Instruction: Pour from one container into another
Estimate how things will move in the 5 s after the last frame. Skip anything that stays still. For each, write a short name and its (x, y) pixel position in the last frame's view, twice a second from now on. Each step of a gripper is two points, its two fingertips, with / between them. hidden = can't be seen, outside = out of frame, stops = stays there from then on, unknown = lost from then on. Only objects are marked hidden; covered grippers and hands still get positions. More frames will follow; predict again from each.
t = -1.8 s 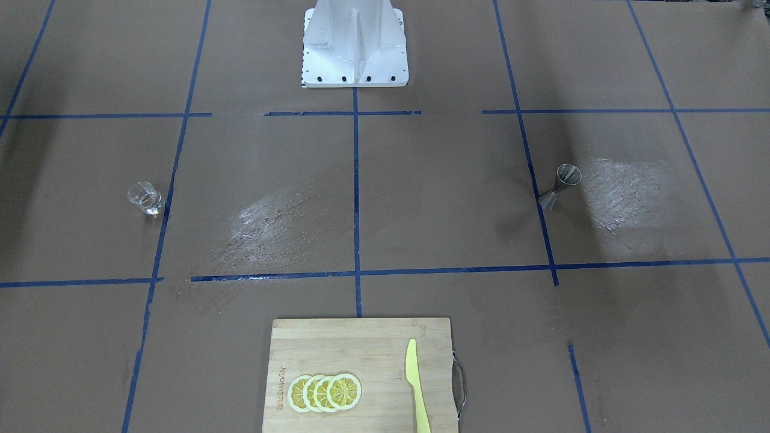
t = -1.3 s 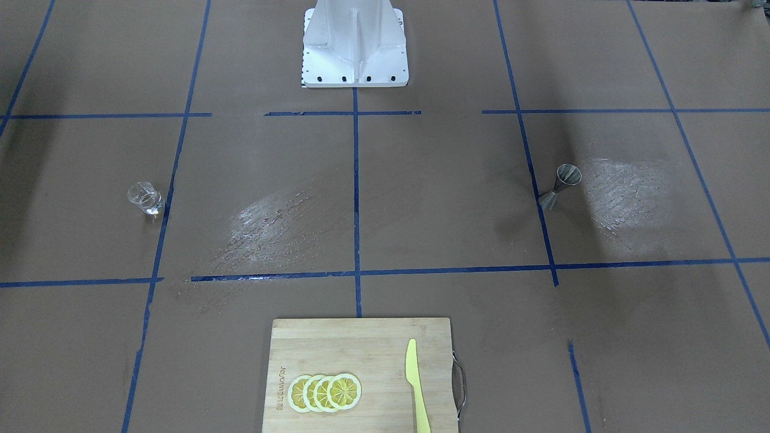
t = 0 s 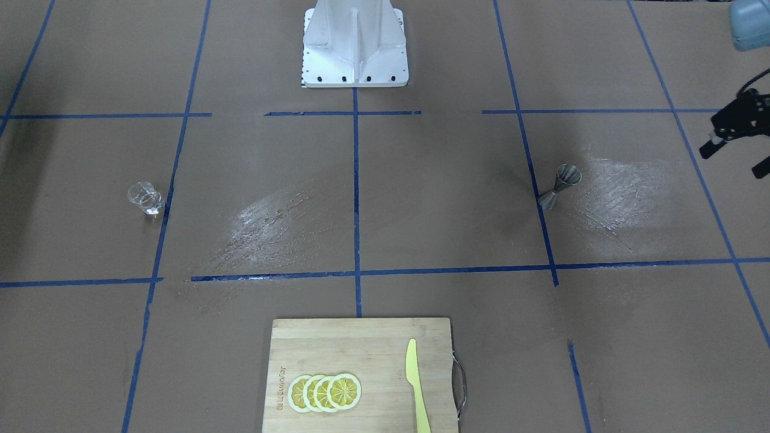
robot's left gripper: (754, 175)/(705, 156) (640, 138)/(593, 131) (599, 117)/(560, 115) (582, 128)/(546, 132) (580, 158)/(543, 163) (578, 172)/(541, 178) (574, 179)/(542, 184) (573, 187)/(541, 193) (575, 195)/(545, 201) (572, 202)/(552, 206) (566, 198)/(558, 200)
robot's right gripper: outside outside outside outside outside (40, 97)/outside (65, 93)/(19, 89) (88, 90)/(43, 86) (95, 87)/(50, 84) stops

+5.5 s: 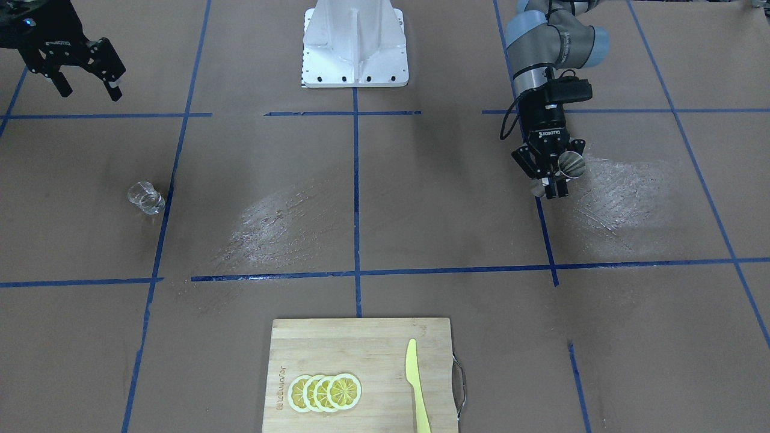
small clear glass cup: (146, 198) (146, 198) (146, 198) (146, 198) (146, 198) (146, 198) (147, 198) (148, 198) (155, 192) (171, 179) (186, 165)
steel jigger: (561, 173) (534, 165) (519, 163) (510, 163) (505, 164) (505, 166) (503, 165) (501, 165) (486, 163) (455, 158) (423, 153)
robot's left gripper: (563, 197)/(553, 199) (529, 191)/(519, 190) (508, 190)/(498, 188) (504, 191)/(494, 189) (503, 192)/(493, 190) (503, 194)/(493, 191) (501, 193)/(491, 191) (500, 193)/(490, 191) (496, 192)/(486, 190) (482, 190)/(472, 187) (424, 184)/(415, 180)
robot's right gripper: (117, 99)/(71, 95) (131, 113)/(83, 110) (130, 149)/(83, 147) (151, 182)/(106, 181) (168, 199)/(123, 196) (169, 205)/(125, 203) (168, 206)/(127, 204) (165, 209)/(131, 207) (163, 209)/(139, 209) (176, 196)/(151, 197) (190, 181)/(162, 185)

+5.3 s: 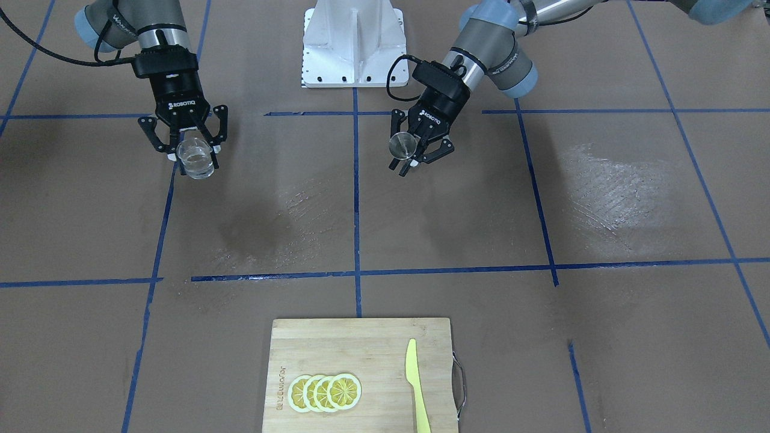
small clear glass cup: (196, 156) (244, 145) (279, 137) (285, 137) (286, 139) (286, 140) (290, 139) (293, 137) stops
steel jigger: (403, 150) (383, 155) (363, 158) (345, 155) (338, 151) (331, 147) stops
robot's left gripper: (400, 175)/(392, 170) (375, 176)/(369, 170) (359, 183)/(353, 177) (342, 179)/(335, 172) (331, 170)/(325, 164) stops
robot's right gripper: (214, 173)/(185, 178) (274, 161)/(247, 169) (299, 154)/(272, 159) (297, 157)/(271, 162) (290, 164)/(264, 168) (291, 163)/(267, 168) (300, 156)/(278, 161) (301, 155)/(281, 159) (307, 154)/(288, 157) (301, 155)/(286, 156) (300, 155)/(287, 154)

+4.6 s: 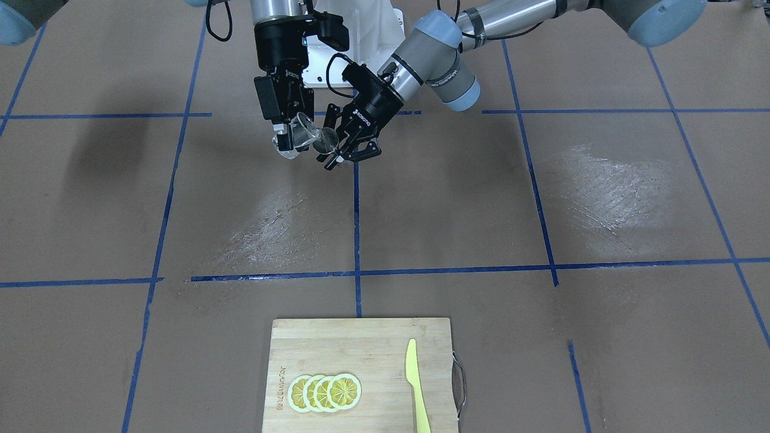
small clear glass cup: (297, 135) (298, 132) (300, 130) (300, 128) (301, 126) (296, 125) (275, 126) (238, 132) (201, 141) (164, 163) (127, 185)
steel jigger: (328, 146) (328, 146) (329, 146) (329, 145) (329, 145) (332, 145) (352, 154) (396, 173) (444, 189) (516, 192) (588, 194)
robot's left gripper: (326, 168)/(320, 161) (326, 168)/(320, 161) (326, 168)/(320, 161) (326, 168)/(320, 161) (326, 167)/(320, 161) (326, 167)/(320, 161) (333, 172)/(326, 165) (364, 192)/(357, 186) (435, 219)/(425, 214) (524, 223)/(514, 219) (599, 222)/(589, 221)
robot's right gripper: (301, 155)/(286, 155) (301, 154)/(287, 153) (301, 149)/(291, 147) (300, 148)/(292, 145) (305, 146)/(292, 142) (305, 146)/(284, 144) (296, 143)/(266, 142) (259, 142)/(225, 143) (209, 161)/(180, 161) (164, 190)/(136, 187) (134, 204)/(107, 199)

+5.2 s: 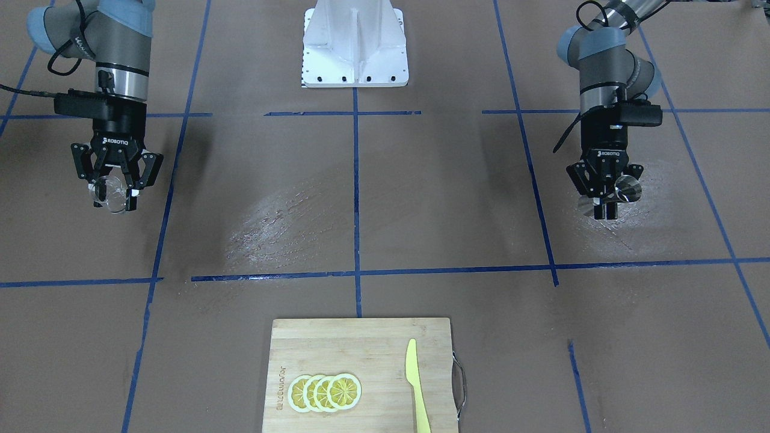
small clear glass cup: (114, 192) (108, 200) (111, 199) (116, 197) (120, 196) (122, 196) (123, 196) (123, 196) (124, 195) (133, 192) (143, 188)
steel jigger: (614, 195) (586, 182) (580, 180) (577, 180) (573, 180) (567, 183) stops
robot's left gripper: (610, 220)/(600, 220) (587, 203)/(578, 204) (584, 198)/(575, 199) (582, 200)/(574, 201) (578, 202)/(569, 203) (574, 204)/(563, 206) (575, 204)/(560, 206) (583, 197)/(545, 202) (572, 194)/(533, 196) (573, 179)/(534, 179) (574, 163)/(535, 161)
robot's right gripper: (128, 211)/(100, 207) (117, 222)/(90, 219) (120, 220)/(94, 217) (128, 217)/(101, 214) (131, 215)/(105, 212) (134, 215)/(107, 212) (134, 215)/(107, 212) (134, 215)/(107, 212) (134, 215)/(108, 212) (142, 211)/(116, 208) (153, 207)/(129, 205)

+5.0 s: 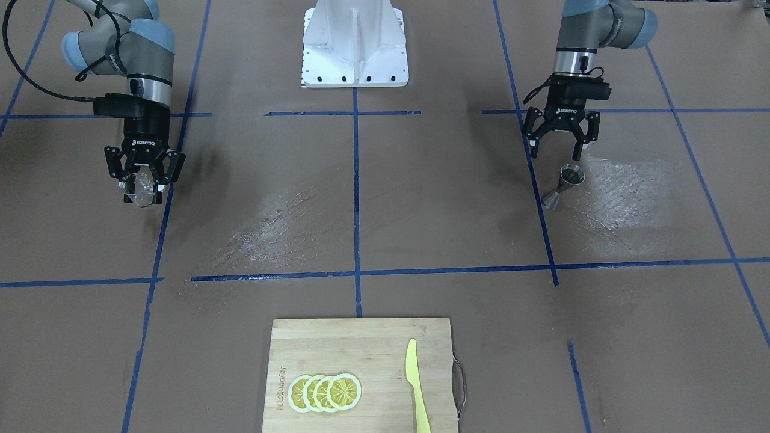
robot's left gripper: (574, 161)/(535, 159) (563, 132)/(523, 126) (559, 122)/(518, 116) (555, 117)/(514, 110) (554, 117)/(514, 110) (553, 117)/(513, 110) (553, 117)/(512, 110) (551, 116)/(511, 109) (546, 114)/(506, 106) (557, 111)/(516, 100) (592, 111)/(547, 98)
robot's right gripper: (154, 207)/(129, 204) (162, 205)/(138, 203) (163, 206)/(140, 204) (164, 206)/(141, 204) (171, 203)/(135, 200) (174, 201)/(133, 198) (174, 201)/(132, 198) (174, 200)/(132, 197) (171, 184)/(128, 183) (173, 155)/(130, 156) (169, 127)/(126, 130)

